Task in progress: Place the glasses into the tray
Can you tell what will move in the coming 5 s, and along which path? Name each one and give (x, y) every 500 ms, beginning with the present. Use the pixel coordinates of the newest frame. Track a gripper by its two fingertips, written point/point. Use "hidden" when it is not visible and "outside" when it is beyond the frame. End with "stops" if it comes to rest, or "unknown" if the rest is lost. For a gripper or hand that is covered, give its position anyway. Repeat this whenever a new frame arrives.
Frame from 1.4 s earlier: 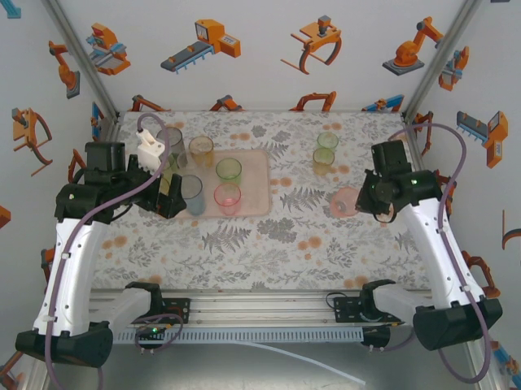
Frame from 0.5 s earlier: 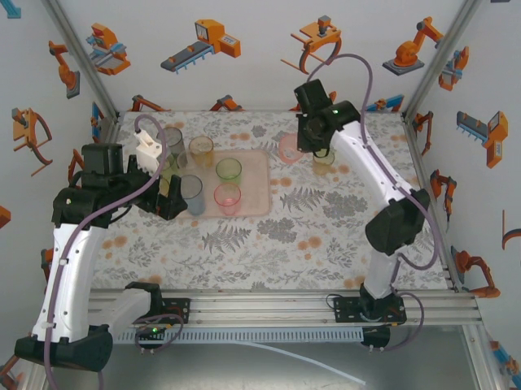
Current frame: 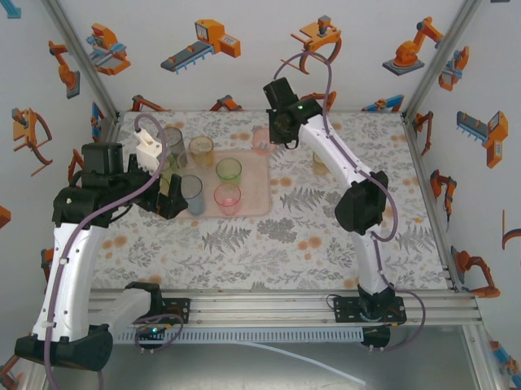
pale pink glass: (264, 142) (256, 143) (248, 144) (240, 145) (239, 147) (239, 148) (238, 148) (238, 150) (237, 150) stops
robot's right gripper: (280, 130)/(280, 130) (265, 129)/(265, 129) (259, 135)/(259, 135) (255, 136)/(255, 136) (254, 139)/(254, 139) (253, 140)/(253, 140) (253, 140)/(253, 140) (252, 142)/(252, 142) (250, 143)/(252, 143) (249, 141)/(252, 141) (246, 138)/(251, 139)

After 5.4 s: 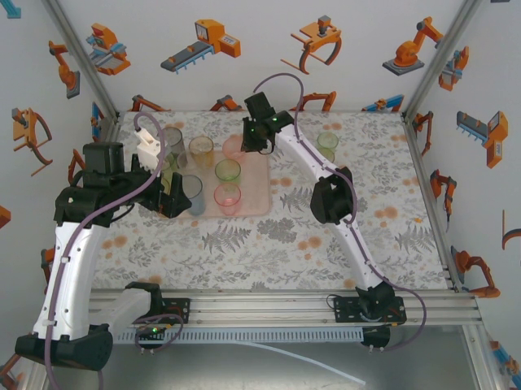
robot's left gripper: (162, 176)/(188, 190) (162, 176)/(188, 190) (162, 176)/(188, 190) (162, 175)/(188, 189) (162, 175)/(188, 189) (161, 175)/(188, 189) (156, 175)/(184, 190) (150, 188)/(178, 204) (143, 194)/(173, 210) (140, 182)/(171, 195) (142, 165)/(172, 178)
robot's right gripper: (245, 139)/(250, 139) (245, 138)/(251, 139) (242, 137)/(249, 138) (241, 138)/(249, 139) (241, 137)/(250, 139) (241, 133)/(251, 135) (249, 125)/(259, 127) (291, 154)/(302, 156) (311, 194)/(322, 197) (323, 189)/(336, 193) (333, 171)/(347, 175)

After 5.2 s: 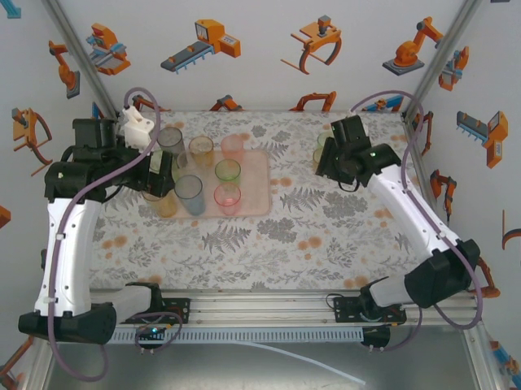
robot's left gripper: (141, 159)/(172, 171) (151, 156)/(179, 164) (133, 150)/(164, 155) (135, 157)/(164, 160) stops
robot's right gripper: (327, 160)/(342, 166) (354, 164)/(367, 170) (349, 158)/(361, 164) (343, 156)/(355, 160) (336, 147)/(347, 151) (332, 142)/(343, 146) (331, 147)/(342, 150) (335, 150)/(343, 153) (335, 151)/(342, 153) (335, 154)/(340, 155) (337, 155)/(338, 156)

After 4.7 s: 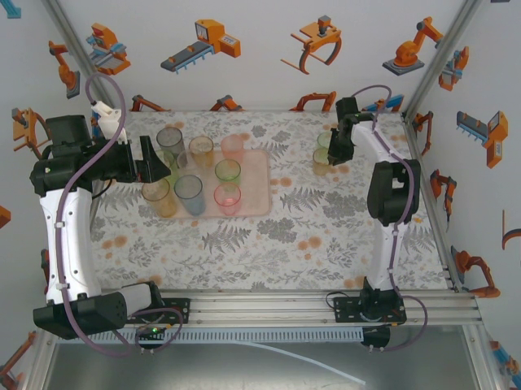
small amber glass: (322, 162) (322, 163) (321, 164) (320, 168) (317, 173) (315, 181) (312, 189) (303, 193) (295, 194) (278, 191) (264, 192)
robot's right gripper: (335, 154)/(339, 155) (337, 156)/(338, 156) (337, 157)/(337, 157) (337, 160)/(337, 160) (334, 165)/(334, 165) (330, 169)/(330, 169) (329, 179)/(329, 179) (319, 181)/(319, 181) (311, 182)/(311, 182) (293, 174)/(293, 174) (277, 179)/(277, 179)

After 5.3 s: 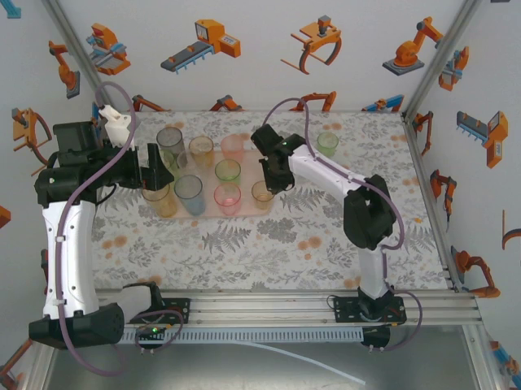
robot's right gripper: (276, 181)/(276, 181) (274, 182)/(274, 182) (272, 184)/(274, 184) (269, 185)/(275, 184) (267, 184)/(275, 183) (266, 181)/(275, 179) (269, 171)/(279, 169) (310, 145)/(322, 147) (347, 122)/(358, 125) (342, 129)/(352, 132) (339, 128)/(347, 130)

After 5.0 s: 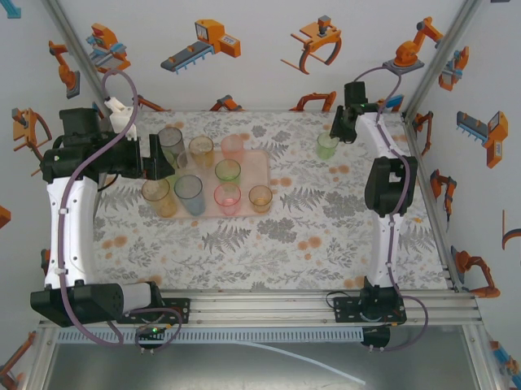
pale green glass: (327, 145) (327, 146) (327, 147) (326, 148) (328, 147) (326, 152) (316, 162) (306, 173) (295, 175) (278, 167) (262, 158)
robot's left gripper: (142, 153)/(169, 157) (142, 153)/(169, 157) (142, 153)/(169, 157) (141, 153)/(169, 157) (141, 153)/(169, 157) (141, 155)/(169, 159) (141, 157)/(169, 162) (142, 159)/(169, 163) (141, 162)/(169, 165) (139, 163)/(167, 165) (135, 163)/(164, 165)
robot's right gripper: (339, 128)/(347, 130) (339, 132)/(346, 134) (340, 136)/(344, 137) (342, 139)/(342, 139) (344, 139)/(344, 139) (343, 144)/(343, 144) (332, 148)/(332, 148) (320, 165)/(320, 165) (310, 165)/(310, 165) (293, 148)/(293, 148) (277, 147)/(277, 147)

